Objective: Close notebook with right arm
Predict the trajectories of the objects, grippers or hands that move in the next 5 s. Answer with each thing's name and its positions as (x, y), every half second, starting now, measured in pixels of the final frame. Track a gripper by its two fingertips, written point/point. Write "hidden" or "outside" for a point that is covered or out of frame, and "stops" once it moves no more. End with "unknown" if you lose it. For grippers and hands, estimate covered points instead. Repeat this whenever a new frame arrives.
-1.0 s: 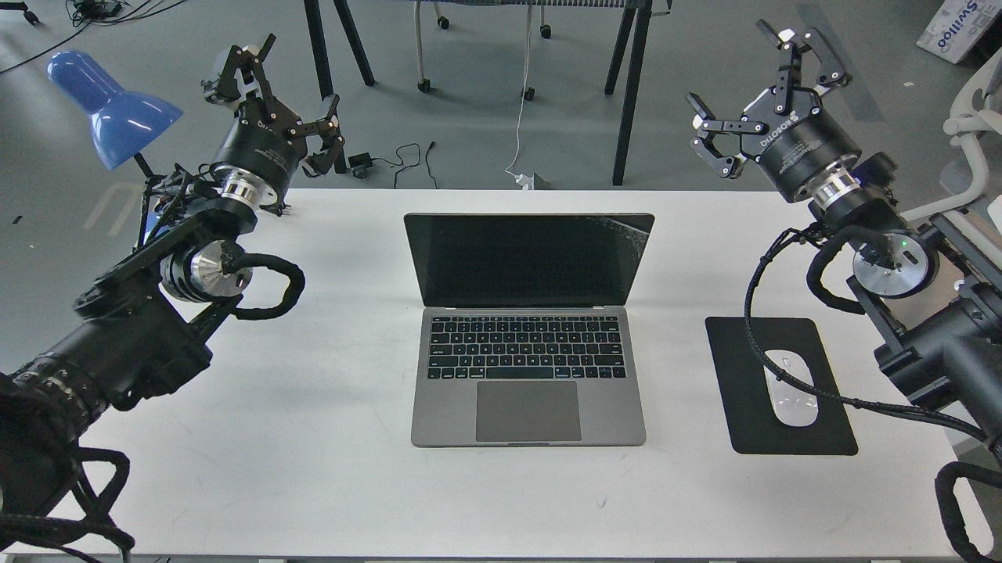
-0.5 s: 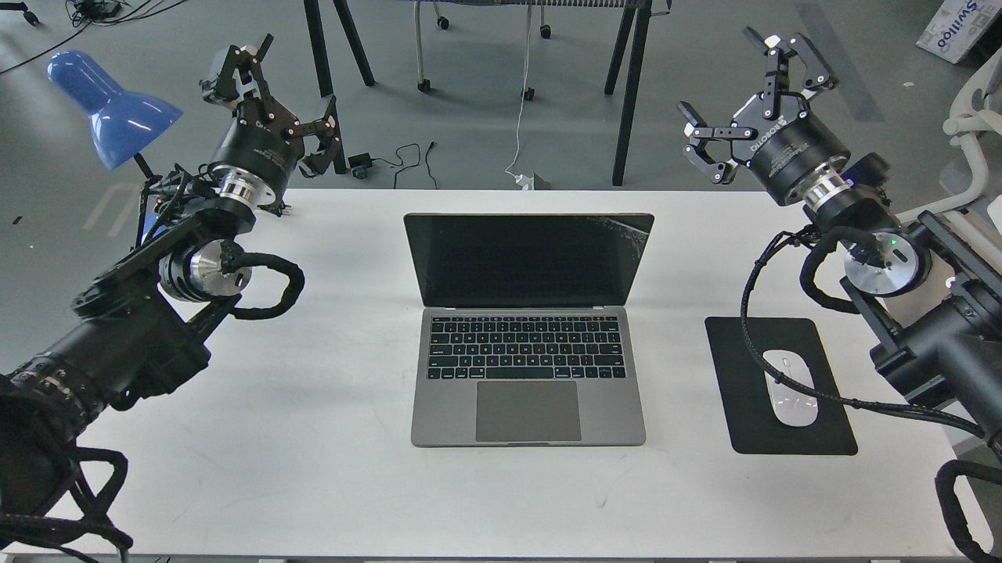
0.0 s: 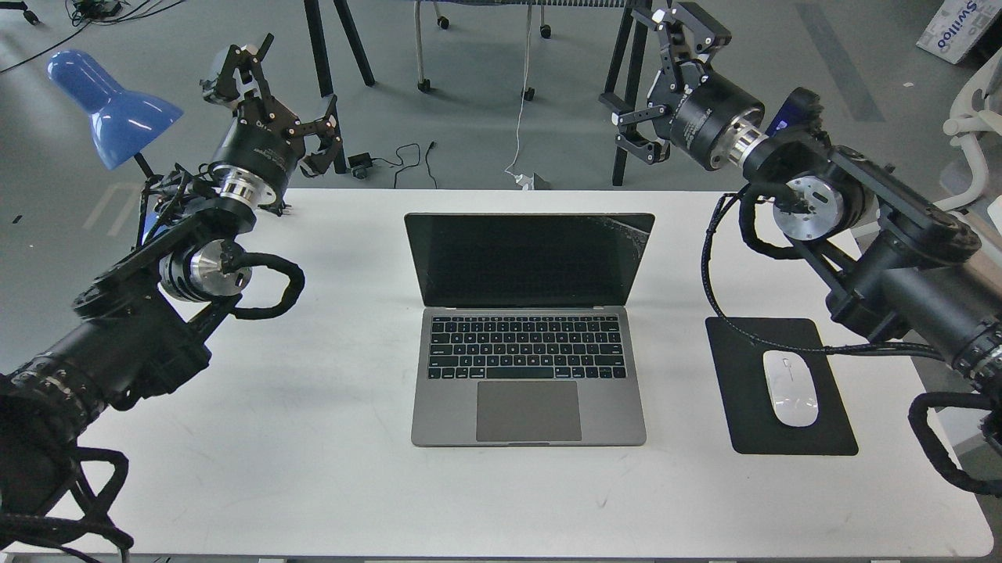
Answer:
grey laptop: (529, 328) (529, 328) (529, 336) (529, 347) (529, 358) (529, 365) (529, 373) stops
robot's right gripper: (636, 15)/(605, 92) (603, 43)/(584, 114) (573, 90)/(571, 157) (539, 130)/(547, 195) (519, 183)/(537, 244) (498, 256)/(529, 308) (511, 313)/(547, 357) (528, 333)/(563, 376) (541, 343)/(576, 384) (540, 347)/(575, 389) (540, 216)/(561, 271)

